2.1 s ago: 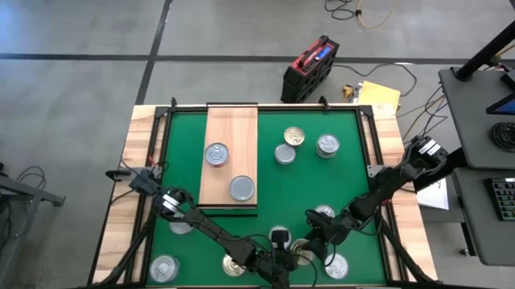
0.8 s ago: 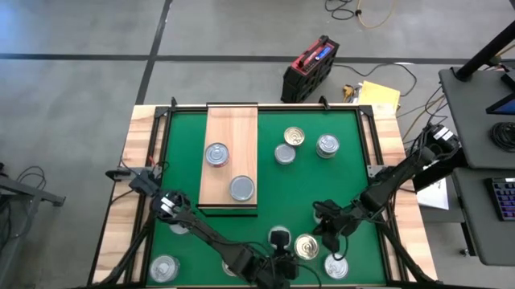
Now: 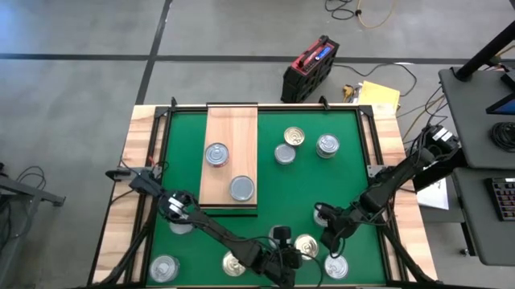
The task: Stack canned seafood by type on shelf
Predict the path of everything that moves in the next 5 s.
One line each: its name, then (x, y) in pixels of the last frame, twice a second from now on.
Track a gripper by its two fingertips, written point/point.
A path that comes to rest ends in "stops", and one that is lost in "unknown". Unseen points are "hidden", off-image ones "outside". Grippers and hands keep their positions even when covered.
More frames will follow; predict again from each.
gold-lidded can: (306, 246) (303, 246) (303, 247) (301, 247) (300, 247) (300, 247) (302, 245) (304, 237) (300, 214) (290, 183) (271, 157)
robot's left gripper: (299, 251)/(299, 251) (297, 253)/(297, 253) (297, 255)/(297, 255) (296, 257)/(296, 257) (296, 257)/(296, 257) (295, 257)/(295, 257) (296, 258)/(296, 258) (292, 261)/(292, 261) (287, 251)/(287, 251) (273, 240)/(273, 240) (238, 200)/(238, 200)
robot's right gripper: (321, 241)/(322, 238) (317, 247)/(322, 239) (314, 246)/(320, 236) (310, 252)/(316, 242) (305, 253)/(310, 242) (303, 254)/(307, 245) (304, 252)/(306, 246) (309, 247)/(310, 240) (305, 218)/(306, 211) (298, 191)/(298, 183) (275, 159)/(275, 155)

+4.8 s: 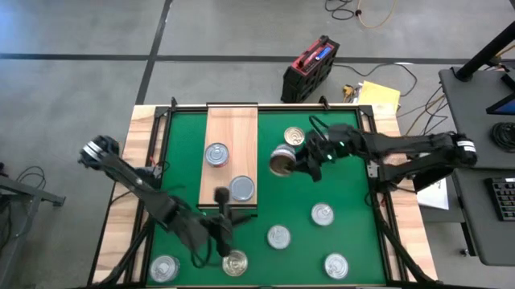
gold-lidded can: (282, 162) (255, 149) (248, 138) (246, 135) (244, 133) (243, 133) (242, 132) (243, 132) (244, 129) stops
robot's left gripper: (251, 216)/(251, 216) (224, 182)/(224, 182) (218, 190)/(218, 190) (217, 200)/(217, 200) stops
robot's right gripper: (286, 167)/(286, 160) (260, 150)/(260, 147) (252, 137)/(254, 137) (248, 137)/(251, 138) (247, 135)/(252, 137) (245, 134)/(249, 134) (246, 136)/(251, 135) (249, 141)/(253, 138) (252, 138)/(259, 132) (260, 132)/(268, 124) (254, 145)/(257, 135)

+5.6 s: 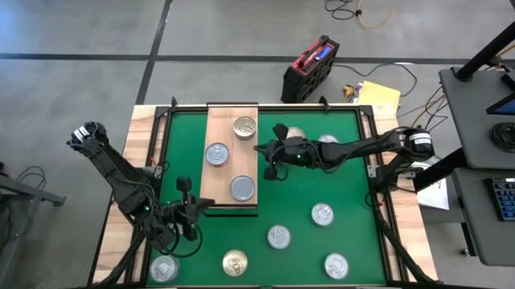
robot's left gripper: (215, 201)/(215, 201) (215, 198)/(215, 198) (215, 195)/(215, 195) (213, 188)/(213, 188) (213, 186)/(213, 186) (212, 185)/(212, 185) (212, 184)/(212, 184) (212, 184)/(212, 184) (212, 184)/(212, 184) (219, 203)/(219, 203) (226, 223)/(226, 223)
robot's right gripper: (254, 146)/(254, 146) (247, 143)/(247, 143) (247, 141)/(247, 141) (248, 138)/(248, 138) (246, 133)/(246, 133) (240, 126)/(240, 126) (240, 119)/(240, 119) (241, 117)/(241, 117) (241, 119)/(241, 119) (261, 155)/(261, 155) (271, 197)/(271, 197)

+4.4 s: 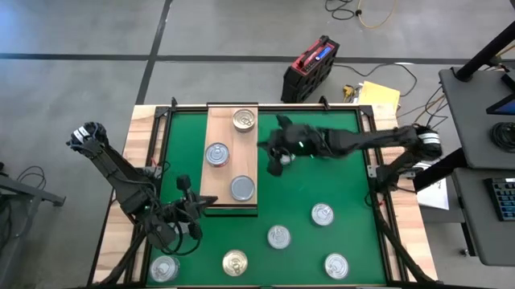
robot's left gripper: (218, 198)/(218, 198) (224, 217)/(224, 217) (227, 242)/(227, 242) (227, 256)/(227, 256) (228, 262)/(228, 262) (213, 262)/(213, 262) (197, 250)/(197, 250) (188, 239)/(188, 239) (189, 233)/(189, 233) (185, 233)/(185, 233) (182, 228)/(182, 228)
robot's right gripper: (257, 146)/(257, 146) (269, 190)/(269, 190) (278, 217)/(278, 217) (285, 228)/(285, 228) (290, 236)/(290, 236) (291, 234)/(291, 234) (291, 232)/(291, 232) (290, 225)/(290, 225) (286, 219)/(286, 218) stops

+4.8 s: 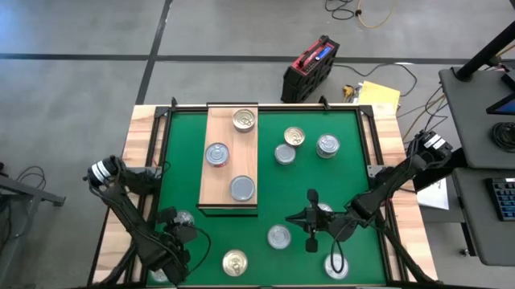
silver can: (182, 222) (182, 222) (182, 222) (182, 222) (183, 223) (185, 225) (188, 230) (190, 235) stops
robot's left gripper: (181, 228)/(181, 228) (185, 232)/(185, 232) (184, 232)/(184, 232) (181, 232)/(181, 232) (181, 226)/(181, 226) (185, 231)/(185, 231) (187, 236)/(187, 236) (190, 243)/(190, 243) (190, 245)/(190, 245) (186, 243)/(186, 243) (180, 228)/(183, 233)
robot's right gripper: (285, 219)/(285, 219) (286, 215)/(286, 215) (300, 201)/(300, 201) (299, 203)/(299, 203) (300, 203)/(300, 202) (300, 203)/(300, 203) (300, 203)/(300, 203) (300, 204)/(300, 203) (296, 209)/(296, 209) (290, 232)/(290, 232) (281, 244)/(281, 244)

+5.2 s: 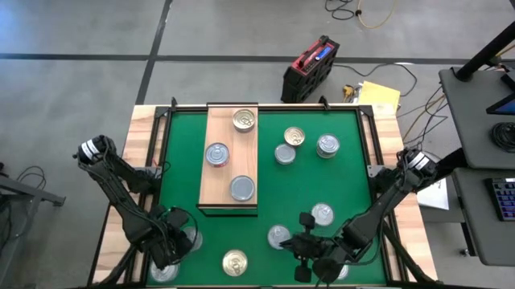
silver can: (191, 238) (191, 239) (191, 239) (192, 240) (193, 240) (194, 240) (194, 240) (196, 241) (200, 242) stops
robot's left gripper: (178, 225)/(184, 233) (180, 228)/(186, 236) (180, 231)/(186, 236) (184, 229)/(189, 234) (186, 232)/(186, 232) (183, 229)/(183, 230) (192, 245)/(192, 245) (194, 247)/(194, 247) (200, 250)/(200, 250) (204, 247)/(204, 247) (199, 245)/(199, 245)
robot's right gripper: (281, 245)/(281, 245) (283, 243)/(283, 243) (288, 229)/(288, 229) (287, 227)/(287, 227) (287, 227)/(287, 227) (288, 227)/(288, 227) (288, 227)/(288, 227) (285, 238)/(285, 238) (273, 242)/(273, 242) (267, 242)/(267, 242) (258, 238)/(258, 238)

